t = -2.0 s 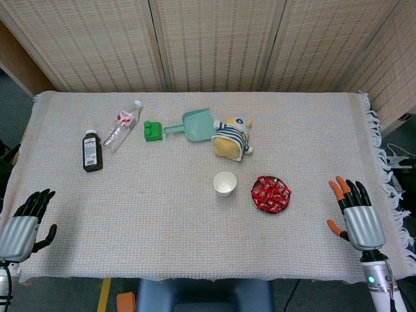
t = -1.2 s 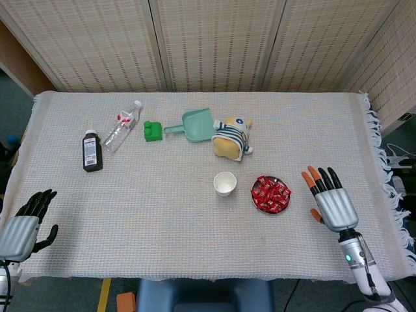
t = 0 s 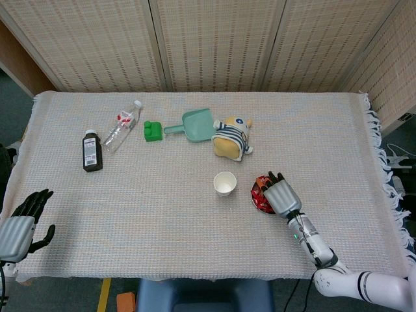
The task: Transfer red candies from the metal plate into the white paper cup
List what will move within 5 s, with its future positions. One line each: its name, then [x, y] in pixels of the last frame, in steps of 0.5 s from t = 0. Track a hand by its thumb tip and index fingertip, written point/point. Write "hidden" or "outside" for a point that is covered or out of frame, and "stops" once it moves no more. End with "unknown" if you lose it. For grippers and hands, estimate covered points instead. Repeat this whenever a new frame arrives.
red wrapped candy: [265, 183] [265, 183] [265, 186] hidden hidden hidden hidden hidden hidden hidden [224, 187]
left robot hand: [53, 226]/[53, 192] [53, 227]/[53, 192] [53, 226]/[53, 192] [51, 226]/[51, 192] [46, 223]/[50, 192] [40, 221]/[50, 192] [38, 221]/[50, 192] stops
right robot hand: [265, 200]/[258, 181] [265, 200]/[261, 185] [265, 198]/[261, 188] [265, 198]/[263, 190] [265, 198]/[263, 191] [264, 197]/[262, 190] [263, 193]/[261, 184] [252, 186]/[247, 175] [231, 185]/[226, 175] [226, 187]/[218, 174] [235, 191]/[223, 170]

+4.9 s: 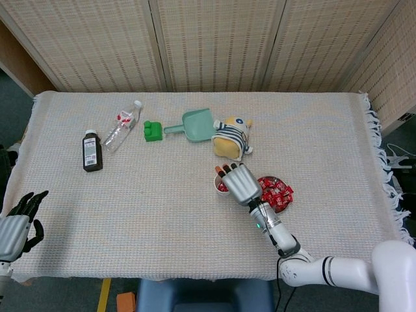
right robot hand: [229, 189]/[217, 168] [262, 199]/[249, 177] [261, 206]/[255, 192] [260, 205]/[256, 194] [259, 203]/[256, 195] [259, 202]/[257, 194] [260, 201]/[259, 193] [261, 198]/[259, 190] [250, 195]/[245, 181] [226, 189]/[220, 177] [229, 191]/[222, 177]

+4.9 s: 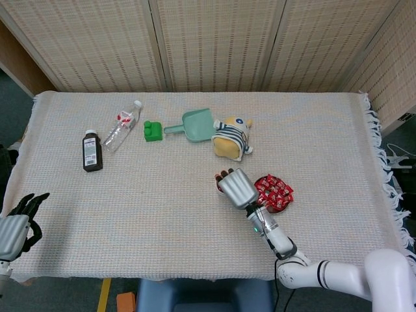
red wrapped candy: [270, 198] hidden hidden [270, 199] hidden hidden hidden hidden hidden [259, 201] [259, 201]
right robot hand: [225, 190]/[218, 177] [248, 194]/[239, 175] [267, 198]/[258, 175] [272, 202]/[263, 180] [270, 200]/[264, 184] [267, 199]/[262, 187] [263, 198]/[259, 189] [262, 197]/[259, 190] [262, 196]/[258, 189] [261, 193]/[257, 186] [253, 188]/[249, 178]

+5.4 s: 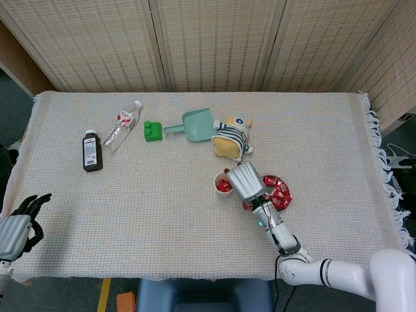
right robot hand: [233, 184]/[227, 172] [227, 185]/[220, 173] [228, 187]/[219, 171] [231, 190]/[220, 173] [233, 194]/[222, 176] [238, 194]/[222, 172] [255, 199]/[242, 179] [265, 205]/[258, 191] [263, 205]/[260, 195] stops

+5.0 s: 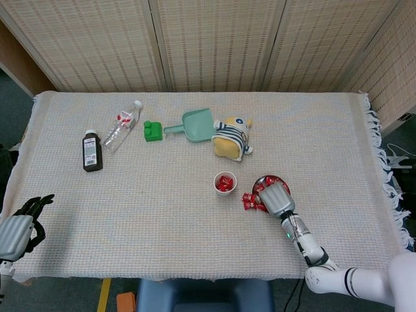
red wrapped candy: [260, 200] [255, 194] [231, 186] [222, 185] stops
right robot hand: [263, 203]/[261, 196] [257, 197]/[252, 186] [233, 189]/[227, 175] [225, 190]/[218, 173] [229, 189]/[219, 168] [242, 194]/[232, 174] [255, 206]/[246, 188] [247, 205]/[240, 191] [246, 207]/[240, 193] stops

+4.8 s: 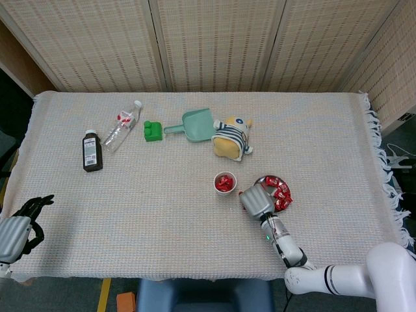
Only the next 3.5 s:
red wrapped candy: hidden hidden [239, 196] [225, 188] [219, 182] [223, 180] stops
right robot hand: [246, 205]/[242, 195] [246, 205]/[242, 194] [241, 200]/[235, 187] [226, 191]/[221, 176] [221, 186]/[214, 169] [226, 186]/[215, 163] [230, 186]/[216, 158] [264, 197]/[255, 164]

